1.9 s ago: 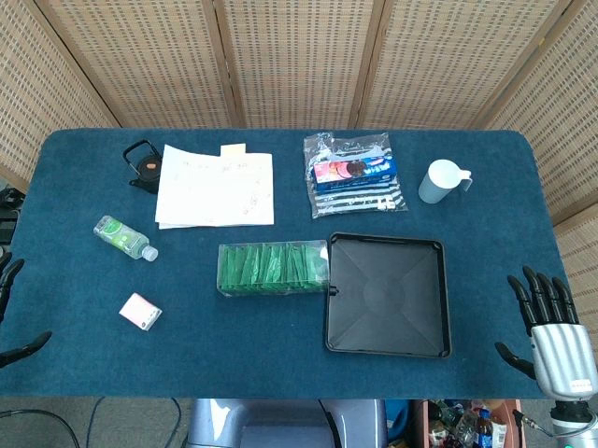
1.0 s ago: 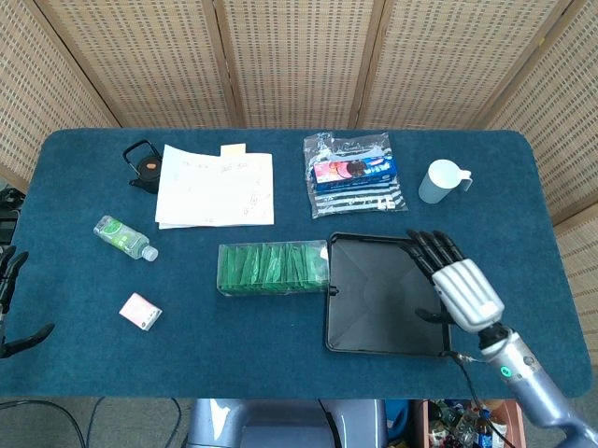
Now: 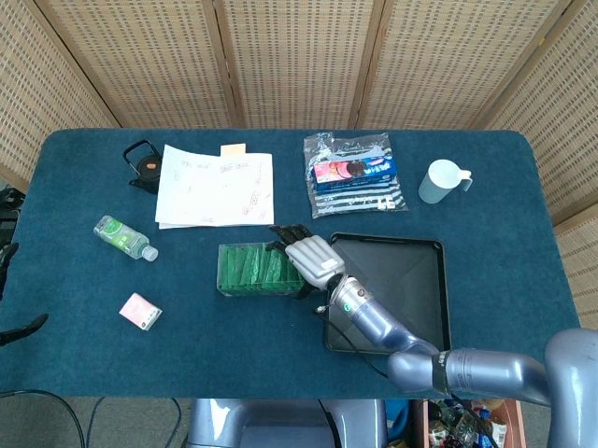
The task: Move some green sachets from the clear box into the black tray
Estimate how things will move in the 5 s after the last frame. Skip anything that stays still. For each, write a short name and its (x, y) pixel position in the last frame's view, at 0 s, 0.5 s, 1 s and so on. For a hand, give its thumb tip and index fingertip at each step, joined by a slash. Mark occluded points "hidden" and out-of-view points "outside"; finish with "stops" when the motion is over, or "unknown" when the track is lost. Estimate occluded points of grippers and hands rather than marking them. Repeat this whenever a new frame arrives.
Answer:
clear box lid: (273, 265) (273, 264) (272, 260) (270, 249) (270, 229) (271, 217) stops
left robot hand: (47, 315)/(18, 244) (45, 315)/(15, 243) (44, 315)/(13, 243) (42, 315)/(10, 243) (39, 313)/(6, 243) (36, 310)/(4, 242) (41, 312)/(10, 241) stops
right robot hand: (295, 297)/(265, 248) (293, 292)/(270, 249) (289, 284)/(272, 248) (284, 265)/(270, 233) (280, 229)/(268, 197) (275, 209)/(265, 184) (275, 248)/(254, 219) (275, 269)/(249, 243) (274, 273)/(250, 250) (275, 273)/(254, 253) (275, 273)/(257, 254)

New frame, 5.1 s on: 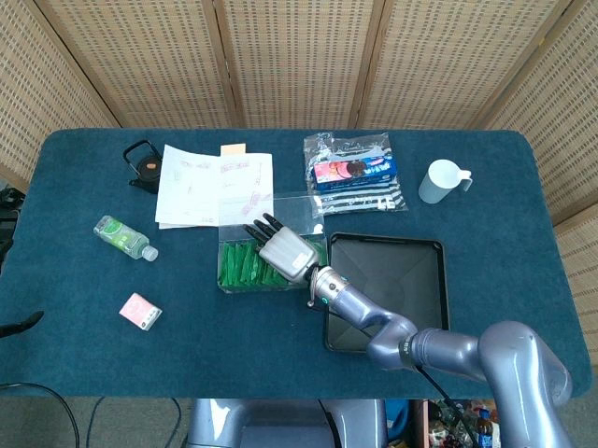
green sachet: (265, 264) (265, 264) (265, 264) (265, 264) (265, 264) (265, 264) (264, 262) (263, 256) (289, 245) (333, 246) (375, 267)
green sachet: (269, 264) (269, 264) (269, 264) (269, 264) (269, 264) (269, 264) (268, 263) (266, 258) (291, 248) (334, 249) (376, 270)
green sachet: (272, 264) (272, 264) (272, 264) (272, 264) (272, 264) (272, 264) (271, 263) (268, 259) (292, 249) (335, 251) (377, 273)
left robot hand: (42, 312)/(12, 240) (44, 312)/(14, 240) (42, 311)/(11, 239) (43, 311)/(12, 239) (42, 311)/(12, 239) (43, 311)/(12, 239) (42, 311)/(12, 239) (44, 313)/(14, 241) (45, 314)/(16, 242) (47, 316)/(18, 245) (51, 320)/(25, 247)
right robot hand: (275, 273)/(257, 254) (261, 268)/(243, 252) (261, 268)/(247, 255) (266, 267)/(254, 257) (266, 267)/(256, 258) (267, 266)/(258, 258) (266, 263)/(257, 255) (264, 255)/(253, 245) (293, 244)/(283, 236) (347, 248)/(336, 239) (392, 271)/(381, 259)

